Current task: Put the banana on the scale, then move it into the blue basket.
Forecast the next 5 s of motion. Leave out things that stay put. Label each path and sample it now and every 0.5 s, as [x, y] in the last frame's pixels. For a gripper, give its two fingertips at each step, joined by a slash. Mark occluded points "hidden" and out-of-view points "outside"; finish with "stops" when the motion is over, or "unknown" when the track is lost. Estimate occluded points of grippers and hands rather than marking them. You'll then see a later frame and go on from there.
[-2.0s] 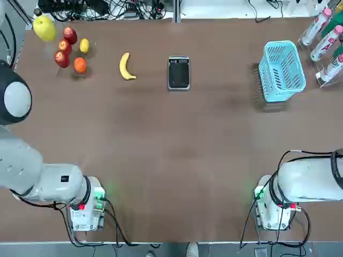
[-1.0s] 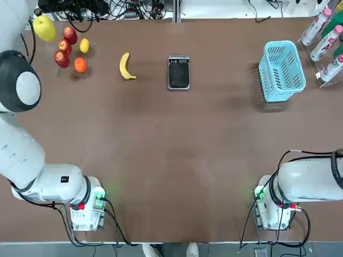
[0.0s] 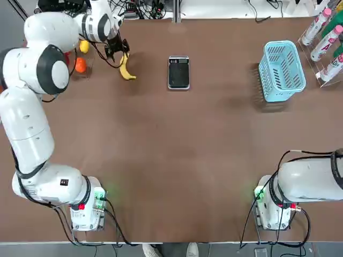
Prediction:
yellow banana: [125, 67] [125, 67] [125, 68] [128, 63] [137, 50] [166, 62] [171, 67] [176, 73] [178, 76] stops
left gripper: [114, 62]/[128, 57] [114, 70]/[127, 66] [116, 69]/[126, 66] [122, 63]/[128, 61] [129, 48]/[136, 46] [158, 60]/[165, 57] [163, 65]/[170, 63] [169, 71]/[176, 68] [169, 70]/[180, 66] [163, 60]/[177, 53] outside

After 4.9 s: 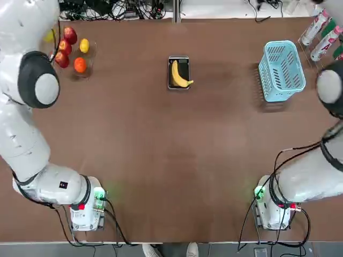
yellow banana: [178, 76] [178, 76] [178, 76] [178, 76] hidden hidden hidden [228, 33] [275, 44] [290, 61] [290, 66]
right gripper: [258, 10]/[273, 8] [212, 27]/[225, 21] [173, 54]/[188, 54] [167, 66]/[182, 66] [169, 72]/[182, 72] [171, 74]/[180, 74] [172, 66]/[179, 66] [209, 39]/[216, 36] [265, 43]/[272, 39] [281, 59]/[287, 55] [279, 62]/[289, 59]

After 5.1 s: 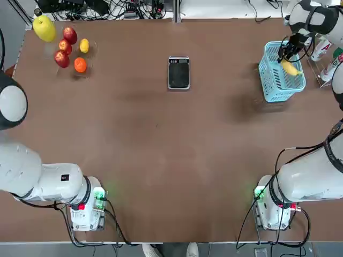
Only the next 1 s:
yellow banana: [289, 66] [276, 74] [275, 79]
right gripper: [279, 62]/[289, 59] [279, 47]/[293, 46] [284, 18]/[304, 16]

